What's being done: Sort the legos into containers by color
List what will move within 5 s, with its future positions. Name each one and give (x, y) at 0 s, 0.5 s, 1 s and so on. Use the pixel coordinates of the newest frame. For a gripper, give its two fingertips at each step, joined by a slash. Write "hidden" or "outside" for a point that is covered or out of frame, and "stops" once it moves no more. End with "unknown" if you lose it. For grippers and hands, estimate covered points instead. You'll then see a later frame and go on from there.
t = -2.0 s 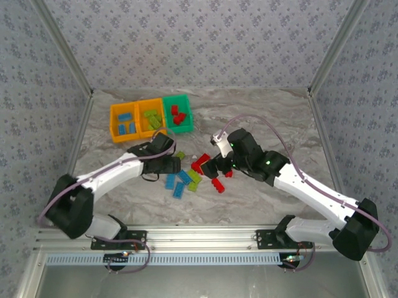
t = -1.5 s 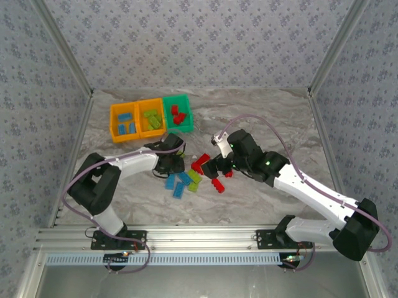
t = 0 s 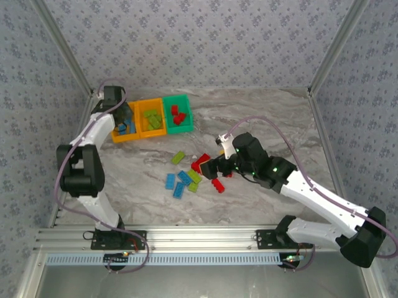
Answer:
long green lego brick: (178, 158) hidden hidden hidden hidden hidden (153, 126) stops
robot's left gripper: (117, 117)/(126, 111) (150, 126)/(162, 130) (151, 158)/(164, 174) (150, 157)/(163, 175) (134, 147)/(154, 164) (127, 145)/(149, 159) (126, 144)/(148, 157) (137, 147)/(157, 162) (178, 150)/(196, 159) (195, 154)/(208, 161) (199, 157)/(205, 160)
robot's right gripper: (202, 165)/(220, 154) (196, 167)/(216, 158) (174, 165)/(190, 152) (174, 157)/(182, 150) (162, 130)/(172, 124) (143, 113)/(155, 105) (146, 123)/(160, 111) (190, 158)/(200, 138) (220, 168)/(238, 151) (229, 172)/(250, 159) (224, 168)/(245, 157)

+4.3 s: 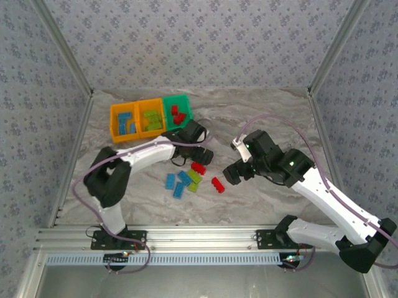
small red lego brick: hidden hidden hidden hidden (228, 173) (228, 173) hidden hidden hidden (173, 117) (173, 117)
robot's left gripper: (192, 150)/(208, 157) (199, 158)/(206, 162) (191, 130)/(196, 133) (172, 101)/(182, 102) (172, 109)/(184, 112) (166, 149)/(178, 171) (166, 171)/(170, 198) (147, 153)/(162, 175) (144, 151)/(160, 171) (144, 150)/(160, 171) (151, 152)/(166, 172)
robot's right gripper: (228, 171)/(248, 158) (226, 170)/(246, 158) (227, 167)/(249, 157) (230, 167)/(253, 159) (232, 163)/(256, 162) (223, 167)/(239, 169) (226, 172)/(232, 172) (197, 135)/(203, 134) (175, 108)/(182, 105) (175, 111)/(186, 106) (212, 134)/(227, 127)

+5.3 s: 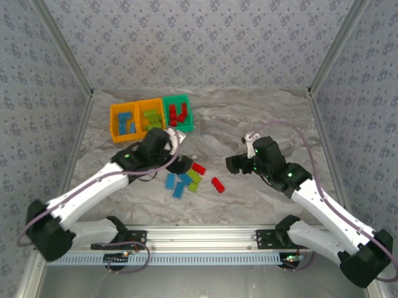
long red lego brick: (198, 168) hidden hidden hidden (178, 108) hidden (177, 114) stops
long blue lego brick: (170, 181) (170, 181) (170, 181) (170, 181) (170, 181) (170, 181) (170, 181) (170, 181) hidden (131, 116) hidden
robot's left gripper: (174, 150)/(190, 160) (190, 160)/(208, 170) (194, 166)/(205, 171) (179, 115)/(192, 118) (172, 94)/(188, 98) (169, 123)/(185, 127) (163, 172)/(177, 174) (164, 179)/(174, 180) (159, 164)/(166, 163) (120, 113)/(126, 111) (118, 113)/(129, 111)
robot's right gripper: (229, 158)/(248, 153) (234, 161)/(255, 160) (233, 162)/(254, 162) (230, 161)/(249, 161) (233, 160)/(252, 161) (229, 159)/(248, 160) (220, 160)/(238, 160) (218, 162)/(236, 160) (211, 163)/(229, 159) stops

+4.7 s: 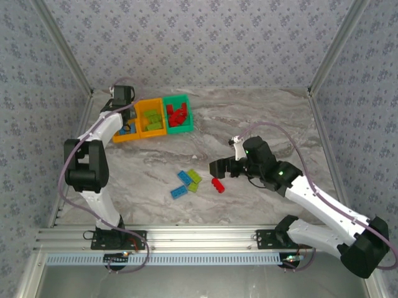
long green lego brick: (194, 176) (194, 176) (194, 176) (194, 176) hidden (188, 155) (164, 128) (149, 116) (146, 119) stops
long blue lego brick: (185, 178) (185, 178) (185, 178) (184, 178) (182, 177) (172, 176) stops
robot's left gripper: (117, 112)/(126, 111) (124, 114)/(135, 112) (143, 142)/(157, 151) (145, 166)/(157, 179) (146, 164)/(158, 176) (140, 160)/(155, 172) (119, 155)/(142, 165) (119, 155)/(142, 165) (119, 155)/(142, 165) (132, 159)/(153, 164) (160, 169)/(178, 171)
robot's right gripper: (210, 166)/(228, 161) (207, 167)/(226, 162) (180, 177)/(195, 167) (189, 176)/(199, 170) (192, 179)/(201, 174) (193, 171)/(197, 169) (159, 127)/(163, 124) (153, 109)/(160, 104) (151, 125)/(160, 117) (182, 124)/(194, 111) (200, 165)/(214, 150)

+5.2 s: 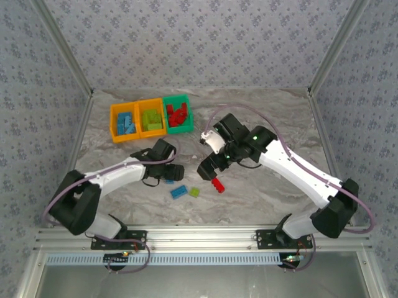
long blue lego brick: (170, 176) (170, 175) (148, 146) (126, 117) hidden (126, 118) (126, 118) (126, 118) hidden hidden (126, 118)
long blue lego brick: (179, 192) (179, 192) (179, 192) (179, 192) (179, 192) (179, 192) (179, 192) (179, 192) hidden hidden (121, 120)
robot's left gripper: (163, 172)/(179, 174) (170, 171)/(175, 172) (133, 127)/(138, 126) (120, 113)/(129, 111) (130, 108)/(141, 106) (176, 171)/(186, 178) (176, 187)/(185, 196) (177, 190)/(182, 194) (157, 151)/(164, 153) (116, 114)/(122, 113) (112, 111)/(125, 109)
robot's right gripper: (201, 172)/(217, 158) (199, 170)/(216, 156) (201, 161)/(219, 148) (204, 162)/(222, 150) (204, 161)/(222, 150) (207, 158)/(225, 148) (207, 158)/(225, 148) (208, 158)/(227, 149) (209, 158)/(228, 148) (211, 157)/(230, 148) (212, 158)/(231, 149)

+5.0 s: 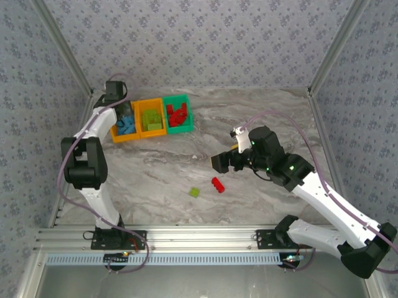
long red lego brick: (218, 185) (218, 185) (218, 185) hidden (201, 135) (183, 113) (181, 117) stops
robot's left gripper: (112, 111)/(125, 109) (150, 118)/(164, 123) (175, 171)/(179, 197) (173, 172)/(176, 198) (162, 162)/(171, 187) (167, 166)/(173, 190) (167, 167)/(174, 191) (173, 155)/(187, 170) (187, 185)/(202, 193) (194, 190)/(202, 194) (191, 186)/(196, 188)
robot's right gripper: (212, 158)/(231, 149) (213, 165)/(234, 159) (213, 185)/(228, 179) (217, 179)/(221, 177) (197, 137)/(201, 136) (181, 113)/(187, 111) (184, 120)/(194, 116) (210, 140)/(229, 133) (232, 169)/(254, 166) (234, 170)/(255, 168) (231, 172)/(252, 170)

